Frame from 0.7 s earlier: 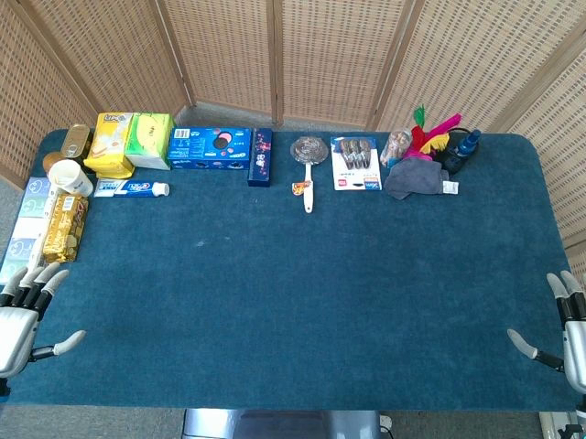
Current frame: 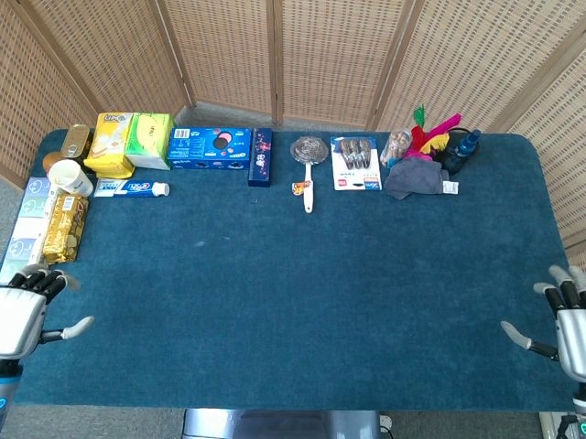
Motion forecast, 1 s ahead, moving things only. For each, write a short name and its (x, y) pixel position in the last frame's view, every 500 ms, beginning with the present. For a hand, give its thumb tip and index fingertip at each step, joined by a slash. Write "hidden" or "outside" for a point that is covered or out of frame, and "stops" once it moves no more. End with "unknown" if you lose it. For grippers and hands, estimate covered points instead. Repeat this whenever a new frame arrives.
left hand: (93, 318)/(78, 287) (147, 299)/(112, 276) (199, 294)/(172, 262)
right hand: (502, 322)/(535, 289) (467, 294)/(513, 284) (478, 262)/(508, 251)

